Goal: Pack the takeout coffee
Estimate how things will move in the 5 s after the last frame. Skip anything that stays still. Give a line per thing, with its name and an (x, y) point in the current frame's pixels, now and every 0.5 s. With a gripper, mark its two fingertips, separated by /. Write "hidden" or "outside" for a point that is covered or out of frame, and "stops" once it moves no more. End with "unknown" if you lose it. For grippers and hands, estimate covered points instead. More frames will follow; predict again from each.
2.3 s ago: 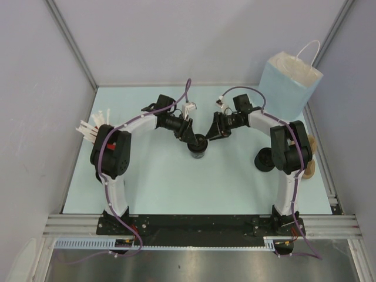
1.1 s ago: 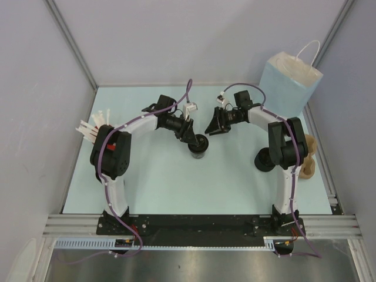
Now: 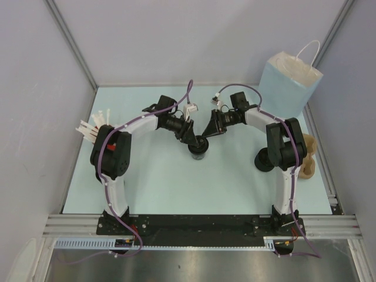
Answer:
robot's right gripper: (202, 137)/(204, 137) (202, 137)/(204, 137) (200, 138)/(202, 137) (199, 139)/(204, 136) (199, 139)/(202, 137) (199, 141)/(203, 138) (200, 139)/(206, 133) (206, 142)/(214, 138) (208, 145)/(214, 143) (205, 148)/(210, 145) (206, 149)/(211, 147)

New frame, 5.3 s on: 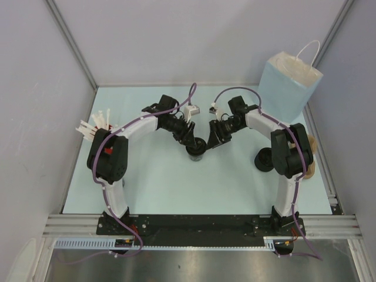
robot's left gripper: (191, 142)/(195, 147) (191, 142)/(195, 147) (191, 142)/(195, 147) (191, 142)/(195, 147) (190, 143)/(194, 147) (189, 143)/(193, 147) (189, 142)/(193, 146) (189, 141)/(193, 146) (189, 138)/(193, 143) (186, 137)/(192, 143) (186, 131)/(193, 138)

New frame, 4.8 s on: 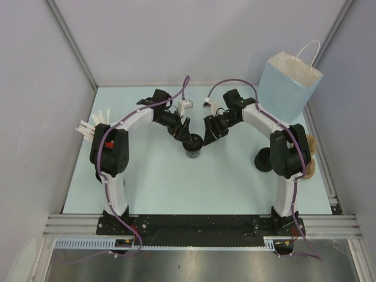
light blue paper bag: (287, 89) (287, 89) (287, 89) (287, 89) (287, 89) (287, 89) (287, 89) (287, 89) (287, 89) (280, 89) (260, 91)
robot's left gripper: (186, 135)/(192, 142) (185, 126)/(191, 134) (168, 100)/(180, 114) (144, 91)/(162, 105) (133, 89)/(153, 103) (135, 93)/(154, 109) (138, 96)/(156, 112) (139, 97)/(157, 113) (141, 98)/(158, 114) stops
robot's right gripper: (203, 145)/(209, 141) (205, 145)/(212, 140) (210, 137)/(219, 130) (222, 113)/(236, 102) (251, 84)/(274, 74) (292, 76)/(317, 72) (283, 73)/(305, 68) (276, 65)/(293, 59) (275, 64)/(283, 61) (272, 62)/(272, 62) (252, 58)/(252, 58)

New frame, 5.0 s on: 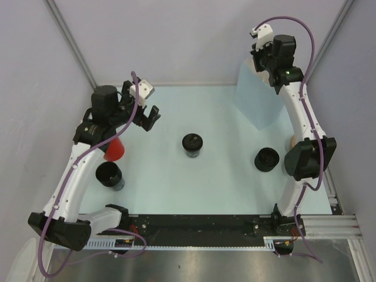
light blue paper bag: (262, 91) (238, 92) (220, 97) (206, 104) (202, 108) (202, 108) (202, 108) (202, 108) (202, 108) (204, 105) (205, 99)
robot's right gripper: (254, 58)/(254, 58) (222, 62)/(222, 62) (198, 78)/(198, 78) (196, 78)/(196, 78) (195, 86)/(199, 79) (205, 72)/(214, 62) (212, 67)/(220, 61) (211, 68)/(216, 65) (210, 69)/(213, 67) (209, 67)/(209, 67) (208, 63)/(210, 62)

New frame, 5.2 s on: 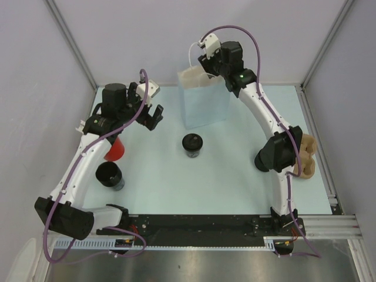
coffee cup with black lid: (192, 145) (192, 145) (192, 145) (192, 145) (192, 145) (193, 146) (192, 147) (192, 148) (191, 140) (201, 104) (217, 67)
robot's left gripper: (146, 102)/(162, 117) (146, 102)/(162, 116) (142, 103)/(159, 118) (141, 104)/(158, 119) (141, 106)/(159, 121) (142, 106)/(159, 120) (142, 106)/(159, 120) (142, 106)/(159, 120) (142, 106)/(159, 121) (145, 100)/(161, 117) (169, 90)/(180, 110)
robot's right gripper: (205, 66)/(214, 59) (211, 64)/(225, 52) (197, 127)/(204, 115) (196, 138)/(201, 131) (195, 139)/(198, 135) (195, 137)/(196, 136) (194, 139)/(196, 136) (194, 138)/(194, 138) (194, 131)/(194, 131) (206, 94)/(206, 94) (229, 58)/(229, 58)

